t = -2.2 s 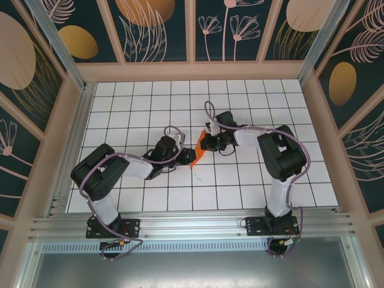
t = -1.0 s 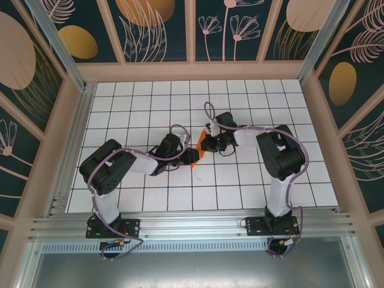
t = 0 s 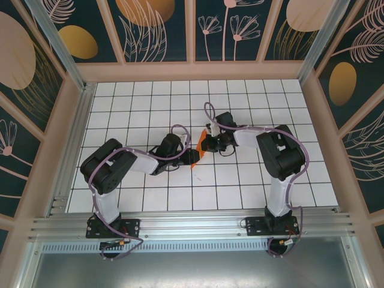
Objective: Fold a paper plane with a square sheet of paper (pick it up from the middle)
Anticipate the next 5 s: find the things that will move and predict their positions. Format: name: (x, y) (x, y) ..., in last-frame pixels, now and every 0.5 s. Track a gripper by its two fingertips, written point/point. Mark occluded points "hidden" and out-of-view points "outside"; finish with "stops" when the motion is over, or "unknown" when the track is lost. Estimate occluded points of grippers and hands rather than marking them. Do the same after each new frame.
robot's left gripper: (197, 157)/(200, 156) (197, 157)/(200, 156) (197, 157)/(200, 157) (197, 158)/(199, 158) (197, 159)/(198, 159) (194, 163)/(194, 163) (195, 166)/(196, 166) (194, 173)/(195, 174) (195, 159)/(197, 159) (197, 161)/(199, 161) (197, 162)/(198, 161)

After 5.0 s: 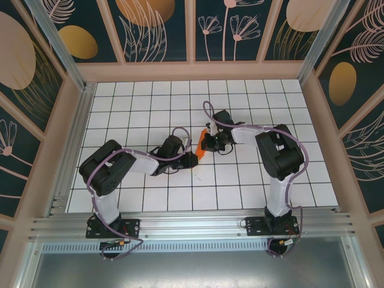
robot's right gripper: (203, 149)/(203, 149) (210, 134)/(212, 135) (202, 144)/(203, 144) (201, 151)/(201, 151) (201, 151)/(201, 151) (201, 151)/(201, 151) (199, 147)/(199, 147) (198, 149)/(198, 149) (201, 142)/(201, 142) (202, 134)/(202, 134) (211, 135)/(212, 136)

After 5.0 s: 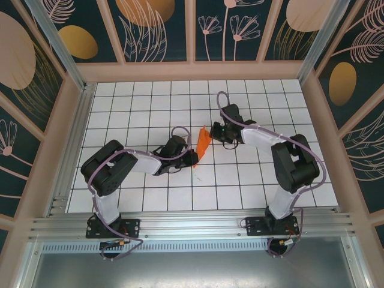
robot's right gripper: (212, 135)/(212, 135) (199, 140)/(199, 140) (196, 148)/(196, 148) (197, 142)/(197, 142) (199, 134)/(199, 134) (204, 124)/(204, 124) (202, 126)/(202, 126) (196, 141)/(196, 141) (194, 136)/(194, 136) (198, 129)/(198, 129) (198, 142)/(198, 142)

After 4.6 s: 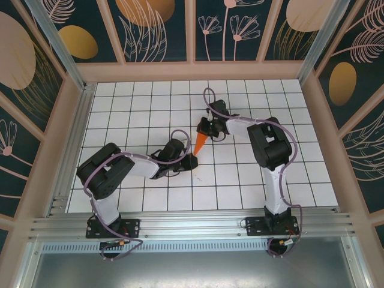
orange paper plane: (202, 137) (202, 145) (201, 148) (201, 148) (201, 149) (201, 150) stops
robot's left gripper: (197, 163)/(197, 163) (197, 163)/(198, 163) (199, 157)/(200, 157) (201, 163)/(202, 163) (202, 166)/(202, 166) (201, 175)/(201, 175) (198, 161)/(199, 161) (199, 164)/(200, 164) stops
robot's right gripper: (199, 131)/(199, 131) (197, 144)/(197, 144) (196, 145)/(196, 145) (196, 145)/(196, 145) (196, 145)/(196, 145) (196, 146)/(196, 146) (198, 148)/(198, 148) (199, 148)/(199, 148) (204, 139)/(204, 139) (196, 149)/(196, 149) (198, 142)/(198, 142)

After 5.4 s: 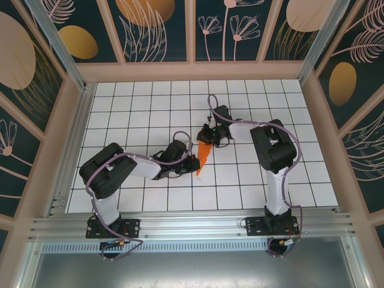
robot's left gripper: (200, 166)/(200, 166) (200, 166)/(200, 166) (201, 163)/(203, 163) (192, 149)/(208, 151) (198, 155)/(206, 156) (193, 154)/(193, 154) (191, 153)/(191, 153) (192, 152)/(193, 152) (193, 154)/(193, 154) stops
robot's right gripper: (198, 140)/(198, 140) (203, 126)/(203, 126) (215, 110)/(223, 113) (228, 124)/(244, 133) (232, 129)/(247, 140) (223, 134)/(235, 141) (202, 149)/(209, 151) (198, 151)/(204, 153) stops

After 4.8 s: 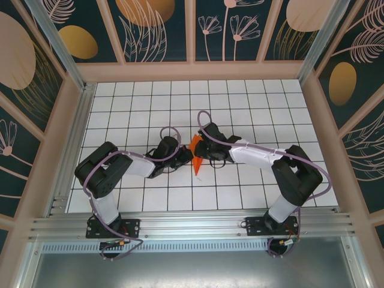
orange paper plane: (197, 151) (197, 152) (197, 152) (197, 153) (198, 153) (197, 152) (197, 151) (203, 141) (211, 123) stops
robot's left gripper: (192, 155)/(193, 155) (192, 157)/(193, 156) (192, 157)/(192, 157) (192, 157)/(192, 157) (191, 157)/(192, 155) (175, 146)/(179, 142) (172, 149)/(176, 145) (168, 149)/(173, 146) (161, 149)/(169, 143) (157, 148)/(167, 141) (141, 132)/(156, 123)
robot's right gripper: (198, 151)/(204, 152) (198, 156)/(204, 157) (197, 156)/(203, 157) (197, 158)/(203, 159) (201, 160)/(201, 160) (198, 156)/(203, 157) (198, 159)/(203, 159) (202, 153)/(202, 153) (213, 126)/(213, 126) (212, 125)/(215, 125) (216, 100)/(232, 102)

